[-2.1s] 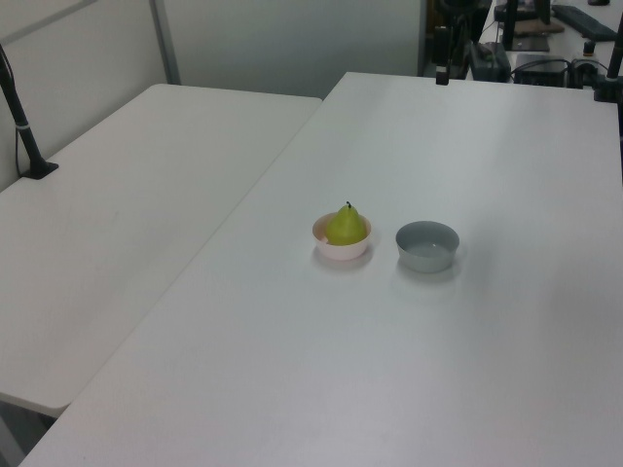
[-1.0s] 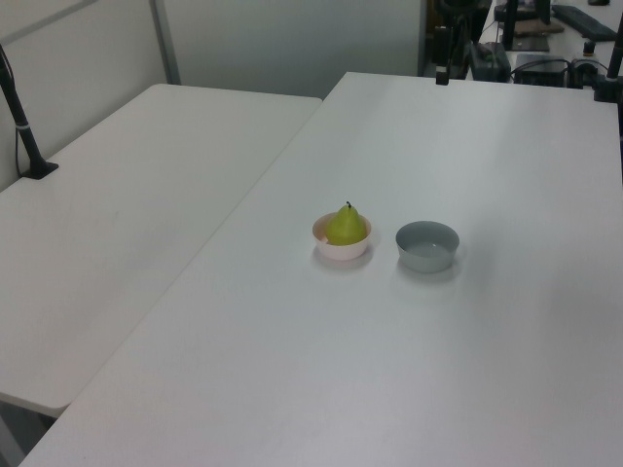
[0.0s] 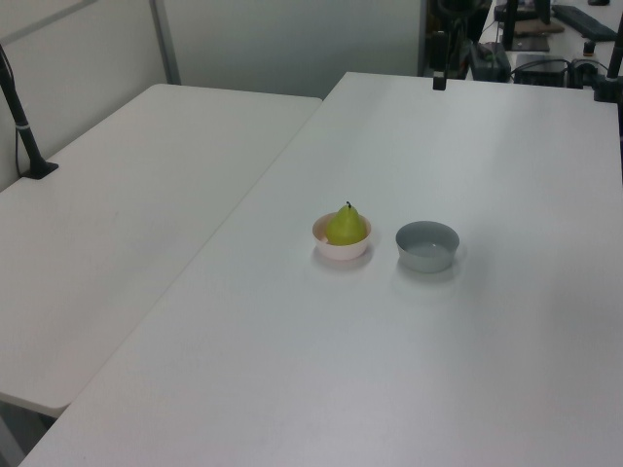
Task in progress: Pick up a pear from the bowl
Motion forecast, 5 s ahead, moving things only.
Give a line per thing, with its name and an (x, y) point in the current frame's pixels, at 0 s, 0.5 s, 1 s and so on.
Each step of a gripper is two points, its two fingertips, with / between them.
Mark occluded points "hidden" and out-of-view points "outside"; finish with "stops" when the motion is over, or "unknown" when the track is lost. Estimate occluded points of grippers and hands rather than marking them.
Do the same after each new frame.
gripper: (451, 71)/(439, 90) (424, 88)/(414, 108) (401, 110)/(391, 131) (388, 136)/(379, 158) (373, 167)/(363, 192) (362, 195)/(351, 222) (355, 205)/(345, 232) (352, 214)/(342, 241) (349, 219)/(339, 246) (347, 222)/(340, 244) (345, 217)/(337, 239)

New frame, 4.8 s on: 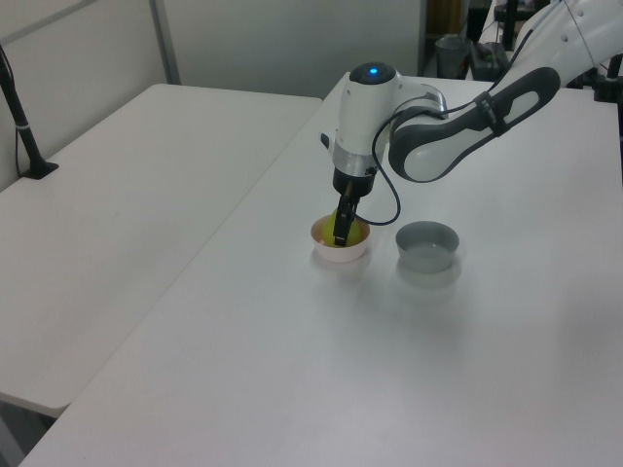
green pear: (341, 230) (339, 200) (355, 160) (372, 128) (387, 108) (384, 132) (380, 158) (380, 168) stops
gripper: (347, 221)/(340, 243) (346, 194)/(338, 215) (363, 148)/(356, 169) (379, 121)/(372, 139) (399, 101)/(392, 117) (390, 130)/(384, 146) (387, 154)/(383, 172) (385, 161)/(381, 178) (386, 156)/(381, 178) (383, 133)/(377, 156) (394, 96)/(386, 119)

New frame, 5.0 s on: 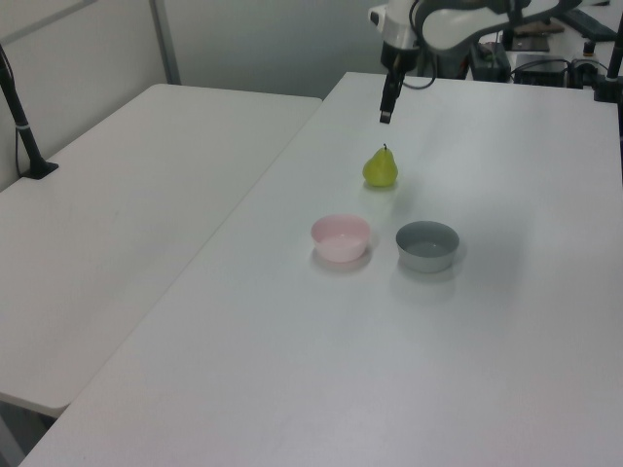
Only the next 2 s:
gripper: (393, 98)/(386, 121) (415, 64)/(406, 85) (431, 60)/(421, 80) (446, 68)/(434, 89) (451, 71)/(437, 91)

